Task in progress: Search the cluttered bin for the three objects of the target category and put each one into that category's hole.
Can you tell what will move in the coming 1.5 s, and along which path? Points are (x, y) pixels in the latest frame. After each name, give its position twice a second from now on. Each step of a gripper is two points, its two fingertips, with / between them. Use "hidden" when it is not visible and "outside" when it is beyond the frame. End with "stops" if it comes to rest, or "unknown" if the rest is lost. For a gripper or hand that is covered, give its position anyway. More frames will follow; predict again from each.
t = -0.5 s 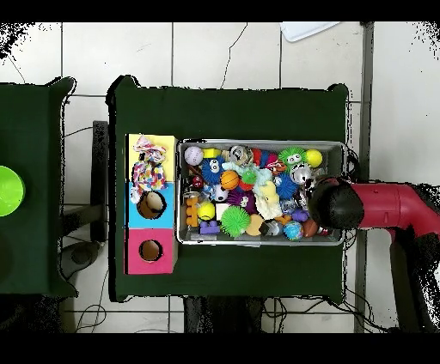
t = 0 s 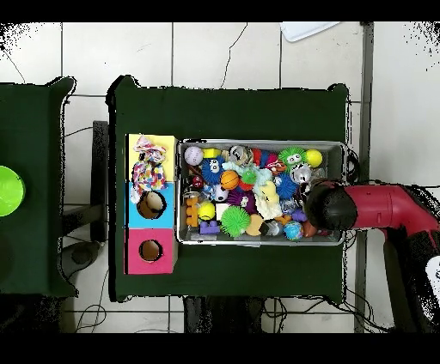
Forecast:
robot gripper: (306, 194)/(306, 212) (296, 198)/(296, 216) (292, 201)/(292, 219) (296, 203)/(296, 221)

